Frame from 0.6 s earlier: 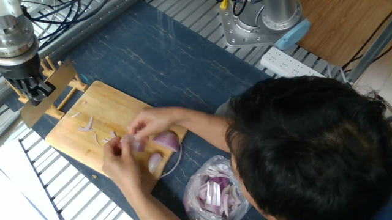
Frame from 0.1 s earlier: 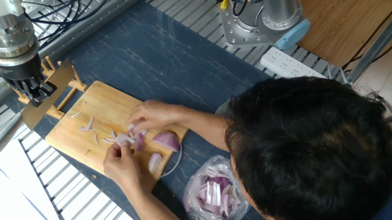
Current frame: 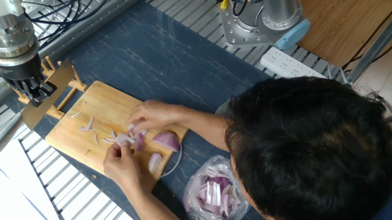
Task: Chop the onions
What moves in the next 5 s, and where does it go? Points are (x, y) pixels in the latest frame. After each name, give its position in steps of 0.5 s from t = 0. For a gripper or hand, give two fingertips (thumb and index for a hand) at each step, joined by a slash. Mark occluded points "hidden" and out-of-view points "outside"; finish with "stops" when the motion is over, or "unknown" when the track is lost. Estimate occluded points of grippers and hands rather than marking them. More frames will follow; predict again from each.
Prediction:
steel cleaver: (40, 103) (40, 105) (41, 106) (41, 107) (43, 108) (43, 107) (36, 98) (32, 83) (38, 78) (44, 79) (47, 84)
hand on the left: (125, 143)/(118, 142) (124, 143)/(118, 141) (123, 144)/(117, 141) (118, 145)/(112, 143) (121, 157)/(118, 159) (149, 208)/(145, 208) (149, 205)/(146, 207) (138, 187)/(132, 189) (119, 149)/(110, 148) (114, 126)/(105, 118) (122, 123)/(115, 114)
hand on the right: (134, 131)/(128, 125) (133, 135)/(126, 128) (132, 134)/(124, 128) (135, 114)/(129, 112) (149, 103)/(144, 100) (197, 119)/(188, 121) (218, 137)/(214, 139) (216, 143)/(213, 147) stops
gripper: (38, 103)/(37, 103) (37, 105)/(37, 105) (38, 106)/(37, 106) (38, 107)/(37, 107) (40, 107)/(40, 107) (42, 108)/(41, 108) (32, 99)/(32, 99) (28, 82)/(28, 82) (37, 75)/(37, 75) (45, 76)/(44, 76) (49, 80)/(49, 80)

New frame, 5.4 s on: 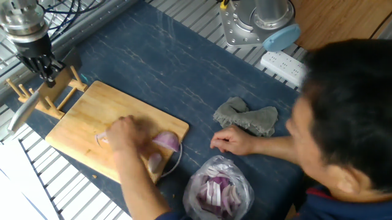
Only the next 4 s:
red onion slices: (129, 137) (125, 137) (115, 135) (124, 141) (168, 162) (212, 182) (221, 186) stops
hand on the left: (134, 125)/(130, 116) (138, 131)/(129, 121) (123, 128)/(111, 124) (114, 129)/(102, 132) (122, 147)/(112, 149) (130, 165)/(121, 165) (133, 164)/(124, 163) (134, 158)/(126, 153) (136, 151)/(128, 144)
gripper: (52, 86)/(51, 86) (56, 86)/(55, 86) (59, 88)/(55, 86) (63, 88)/(53, 85) (64, 90)/(49, 85) (67, 91)/(45, 85) (71, 90)/(46, 84) (72, 89)/(47, 83) (58, 81)/(56, 80)

